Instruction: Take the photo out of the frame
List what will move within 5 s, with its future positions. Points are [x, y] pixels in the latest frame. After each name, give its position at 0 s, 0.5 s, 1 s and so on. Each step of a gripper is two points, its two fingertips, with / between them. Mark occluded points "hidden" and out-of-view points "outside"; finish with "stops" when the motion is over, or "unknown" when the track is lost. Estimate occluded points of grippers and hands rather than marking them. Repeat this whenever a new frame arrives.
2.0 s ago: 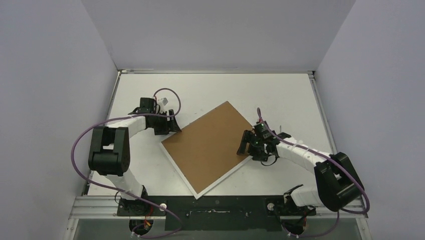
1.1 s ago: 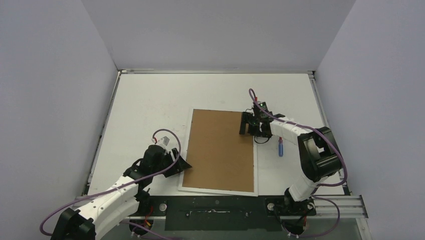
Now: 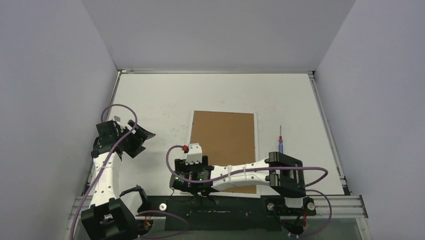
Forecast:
white picture frame: [222, 153] [222, 153] [222, 153] [223, 153] [224, 152] [224, 151] [225, 152] [225, 152] [226, 151] [223, 149] [214, 147]
brown backing board: [222, 152] [222, 152] [222, 152] [223, 151] [224, 151] [224, 150] [225, 151] [225, 151] [226, 150] [223, 149] [214, 146]
robot's left gripper: [145, 146]/[153, 135] [142, 147]/[149, 135] [139, 148]/[147, 136] [139, 148]/[146, 136] [140, 147]/[149, 133] [165, 146]/[169, 135] [184, 145]/[189, 135] [196, 138]/[197, 132] [199, 134]/[199, 132] [198, 133]/[198, 132] [181, 118]/[182, 117]
robot's right gripper: [182, 171]/[197, 169] [178, 173]/[187, 172] [180, 173]/[186, 173] [182, 172]/[185, 172] [184, 172]/[185, 172] [186, 170]/[188, 170] [186, 173]/[188, 173] [188, 173]/[190, 173] [189, 173]/[191, 173] [185, 169]/[194, 167] [214, 175]/[230, 162]

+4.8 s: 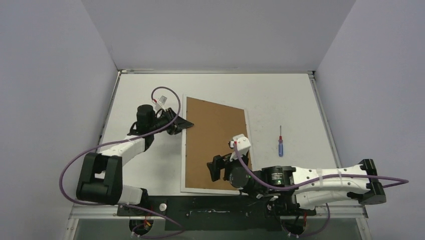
white picture frame: [216, 147] [208, 146] [201, 146] [202, 146] [202, 146] [208, 130] [221, 124] [220, 133] [219, 139] [218, 144] [218, 149]
brown backing board: [216, 147] [208, 146] [201, 145] [202, 145] [202, 145] [208, 131] hidden hidden hidden hidden hidden
autumn forest photo: hidden hidden hidden hidden hidden hidden [218, 124] [217, 130] [216, 136] [216, 141] [216, 145]
cream mat board: hidden hidden hidden hidden hidden hidden [219, 125] [219, 133] [218, 138] [218, 143] [217, 148]
robot's left gripper: [191, 124]/[192, 123] [175, 123]/[176, 122] [173, 124]/[174, 123] [173, 126]/[174, 125] [172, 125]/[174, 124] [146, 116]/[156, 106] [148, 122]/[156, 112] [168, 143]/[175, 132] [172, 152]/[182, 142] [172, 157]/[182, 147] [172, 157]/[184, 147]
robot's right gripper: [208, 164]/[225, 157] [205, 199]/[216, 180] [201, 199]/[210, 184] [201, 186]/[206, 180] [206, 182]/[208, 180] [212, 169]/[215, 167] [224, 160]/[227, 159] [220, 165]/[222, 165] [220, 172]/[222, 173] [217, 175]/[221, 177] [215, 188]/[227, 187]

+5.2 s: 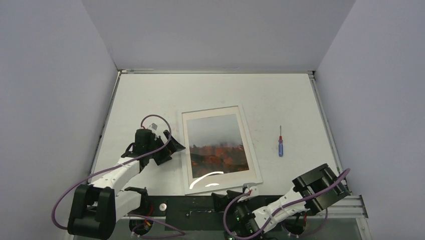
white picture frame: [218, 149] [218, 149] [218, 149] [218, 149] [218, 148] [217, 147] [215, 146] [212, 145] [197, 145] [180, 145] [178, 146]
robot's left gripper: [172, 156]/[184, 147] [173, 157]/[185, 149] [176, 158]/[189, 151] [175, 158]/[189, 152] [175, 160]/[188, 154] [198, 147]/[209, 147] [210, 155]/[219, 155] [205, 154]/[217, 154] [180, 134]/[195, 131] [166, 151]/[182, 147] [170, 157]/[186, 153]
robot's right gripper: [213, 193]/[226, 191] [232, 142]/[247, 147] [244, 156]/[259, 158] [246, 157]/[257, 157] [250, 155]/[253, 155] [248, 155]/[251, 154] [247, 153]/[251, 153] [246, 150]/[250, 150] [229, 153]/[233, 153] [208, 155]/[212, 155] [208, 156]/[211, 156]

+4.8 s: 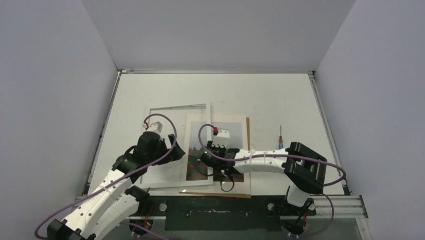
robot's left gripper: [168, 156]/[183, 152] [176, 158]/[191, 154] [190, 163]/[204, 162] [192, 163]/[206, 163] [179, 167]/[196, 166] [184, 164]/[198, 162] stops
robot's right gripper: [208, 155]/[211, 156] [208, 156]/[217, 157] [241, 166]/[252, 168] [244, 179]/[253, 181] [245, 177]/[250, 178] [248, 176]/[249, 176] [244, 175]/[246, 176] [240, 172]/[245, 174] [241, 178]/[251, 180] [246, 178]/[247, 178] [240, 175]/[241, 175]

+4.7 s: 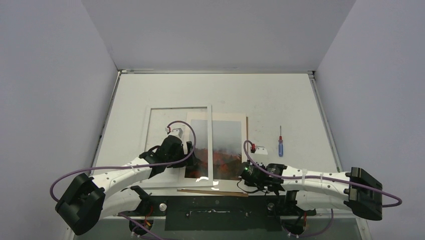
cream mat board: [214, 151] [215, 151] [216, 151] [216, 151] [216, 151] [213, 151] [205, 150] [197, 149] stops
robot's left gripper: [182, 162]/[197, 160] [183, 162]/[197, 160] [185, 163]/[199, 161] [185, 163]/[199, 161] [185, 163]/[199, 161] [185, 162]/[199, 160] [181, 161]/[196, 159] [167, 165]/[185, 163] [171, 162]/[188, 160] [185, 161]/[200, 161] [186, 166]/[200, 166]
robot's right gripper: [245, 179]/[246, 179] [235, 173]/[240, 174] [237, 181]/[248, 182] [240, 180]/[254, 182] [240, 182]/[249, 183] [241, 180]/[247, 182] [235, 180]/[241, 182] [226, 176]/[231, 178] [236, 173]/[246, 175] [241, 182]/[251, 182] [241, 186]/[251, 186]

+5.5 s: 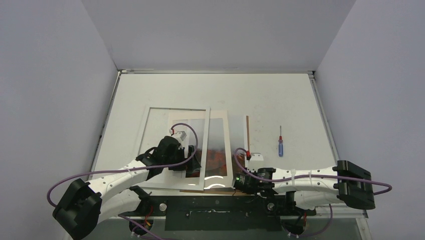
brown backing board: [216, 154] [216, 154] [216, 154] [216, 154] [216, 154] [216, 154] [216, 154] [213, 152] [207, 148] [204, 145] [204, 145]
autumn forest photo: [216, 150] [216, 150] [216, 150] [216, 150] [216, 150] [216, 150] [216, 150] [213, 148] [207, 144] [203, 142] [203, 142]
cream mat board: [198, 149] [198, 149] [198, 149] [198, 149] [198, 149] [198, 149] [198, 149] [196, 147] [192, 146] stops
robot's left gripper: [186, 165]/[200, 165] [186, 165]/[200, 165] [186, 165]/[200, 165] [187, 165]/[201, 164] [187, 165]/[201, 164] [187, 164]/[201, 164] [187, 164]/[201, 164] [188, 163]/[201, 163] [190, 161]/[203, 161] stops
robot's right gripper: [246, 187]/[249, 187] [245, 185]/[248, 185] [243, 189]/[250, 190] [239, 190]/[247, 191] [239, 191]/[247, 192] [240, 191]/[248, 192] [239, 187]/[246, 190] [238, 181]/[245, 184] [238, 171]/[245, 176] [229, 163]/[237, 167] [237, 162]/[247, 165]

